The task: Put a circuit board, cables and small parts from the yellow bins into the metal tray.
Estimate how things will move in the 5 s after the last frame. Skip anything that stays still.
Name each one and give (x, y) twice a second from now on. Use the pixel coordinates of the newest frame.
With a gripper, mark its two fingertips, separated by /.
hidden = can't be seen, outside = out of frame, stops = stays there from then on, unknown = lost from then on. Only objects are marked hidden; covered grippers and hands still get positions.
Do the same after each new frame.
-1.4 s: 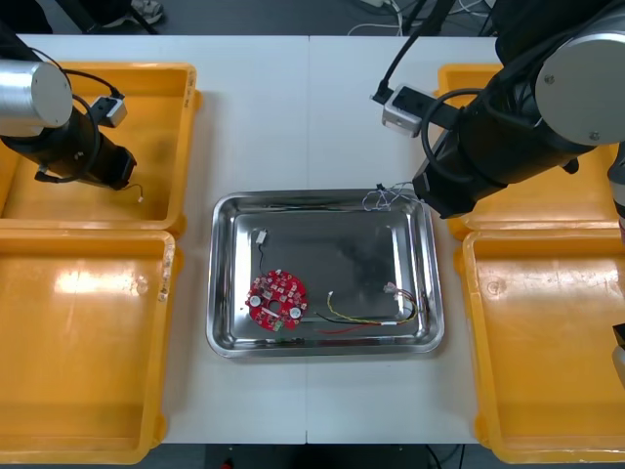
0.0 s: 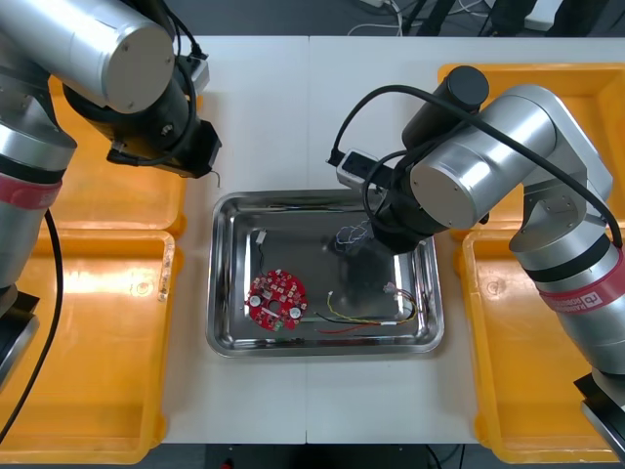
short black cable with white connectors: (202, 172) (224, 184) (247, 197) (251, 199) (253, 199) (268, 207) (294, 221) (304, 246) (305, 255) stops
robot's left gripper: (190, 165)/(183, 163) (220, 184)/(212, 183) (237, 190)/(229, 189) (237, 189)/(229, 188) (239, 188)/(231, 186) (250, 191)/(242, 190) (281, 212)/(274, 211) (293, 239)/(286, 238) (293, 245)/(287, 244) (293, 245)/(286, 244) (307, 245)/(277, 242)
robot's right gripper: (386, 222)/(386, 221) (384, 225)/(385, 225) (381, 230)/(385, 222) (382, 246)/(396, 219) (407, 209)/(425, 183) (474, 171)/(500, 149) (544, 163)/(578, 151) (583, 196)/(620, 189) (582, 223)/(620, 220) (586, 233)/(623, 231) (599, 240)/outside

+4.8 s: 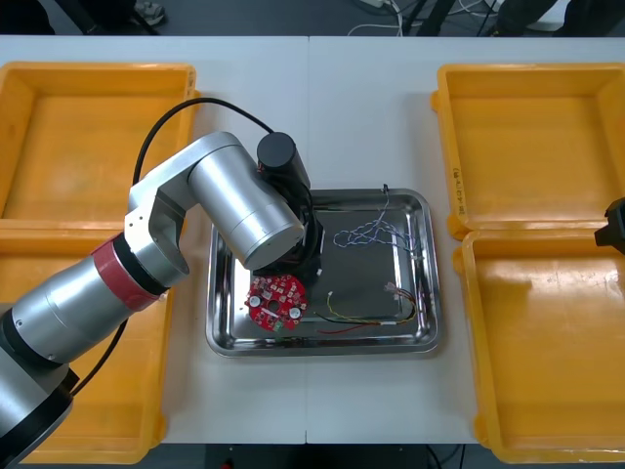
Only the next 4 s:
robot's left gripper: (305, 245)/(277, 242) (303, 247)/(273, 244) (254, 208)/(220, 210) (161, 182)/(125, 184) (90, 194)/(53, 195) (52, 229)/(13, 231) (43, 259)/(4, 262) (43, 267)/(5, 268) (42, 266)/(4, 268)
robot's right gripper: (596, 240)/outside (600, 245)/outside (603, 245)/outside (611, 245)/outside stops

